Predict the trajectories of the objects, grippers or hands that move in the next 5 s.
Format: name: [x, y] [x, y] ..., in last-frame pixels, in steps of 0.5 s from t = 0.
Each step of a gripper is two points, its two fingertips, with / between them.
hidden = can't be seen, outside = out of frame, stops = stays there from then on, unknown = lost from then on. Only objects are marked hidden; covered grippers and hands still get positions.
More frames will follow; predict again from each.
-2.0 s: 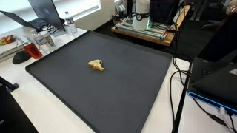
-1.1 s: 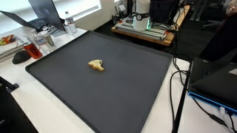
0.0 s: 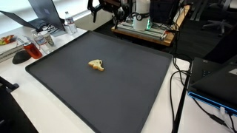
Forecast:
gripper: [95, 21]/[114, 28] [100, 41]/[118, 46] [98, 42]/[116, 48] [100, 50]/[116, 56] [105, 56]/[120, 62] [106, 56]/[120, 63] [103, 50]/[116, 57] [102, 45]/[114, 52] [96, 42]/[107, 47] [101, 48]/[111, 51] [98, 51]/[107, 53]

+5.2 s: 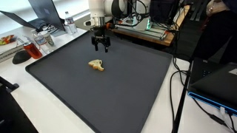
gripper: [98, 51]/[106, 52] [96, 50]/[105, 51] [93, 48]/[102, 49] [92, 49]/[100, 49] [89, 51]/[96, 51] [82, 51]/[88, 50] [77, 54]/[84, 54] [75, 56]/[85, 57] [71, 60]/[85, 57] [76, 64]/[90, 57] [86, 68]/[98, 58]

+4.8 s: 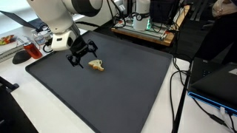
gripper: [83, 66]/[95, 57] [90, 70]/[102, 59] [95, 72]/[108, 63] [95, 70]/[112, 66] [101, 65]/[117, 66] [106, 53]/[122, 59] [102, 45]/[116, 50] [97, 48]/[110, 50] [89, 50]/[101, 51] [88, 56]/[100, 55] [89, 60]/[101, 59]

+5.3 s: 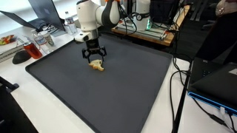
torn piece of bread: [96, 65] [96, 65] [97, 65] [97, 65] [98, 65] [100, 65] [101, 64] stops
gripper: [90, 63]/[103, 61] [90, 63]/[103, 62] [91, 64]/[98, 64] [93, 64]/[94, 64] [94, 64]/[95, 64] [96, 64]/[97, 64] [97, 63]/[98, 62] [97, 61]/[98, 61] [94, 61]/[102, 60] [94, 59]/[107, 58] [94, 55]/[107, 54]

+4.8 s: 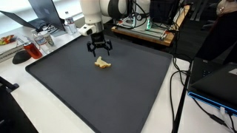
gripper: [96, 56]/[108, 55] [92, 53]/[103, 52] [88, 50]/[99, 49] [90, 51]/[100, 50] [85, 51]/[96, 48] [81, 52]/[93, 49] [80, 57]/[94, 51] [82, 64]/[95, 56] [90, 67]/[103, 58] [97, 68]/[111, 61] [104, 66]/[120, 63]

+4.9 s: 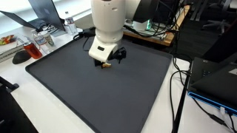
gripper: [102, 67]/[118, 62] [109, 66]/[125, 67] [116, 64]/[132, 69] [119, 57]/[132, 62] [115, 50]/[127, 56] [113, 47]/[125, 52] [119, 47]/[131, 52] [122, 48]/[132, 53] [117, 44]/[125, 50] [106, 41]/[114, 47] [114, 43]/[126, 47]

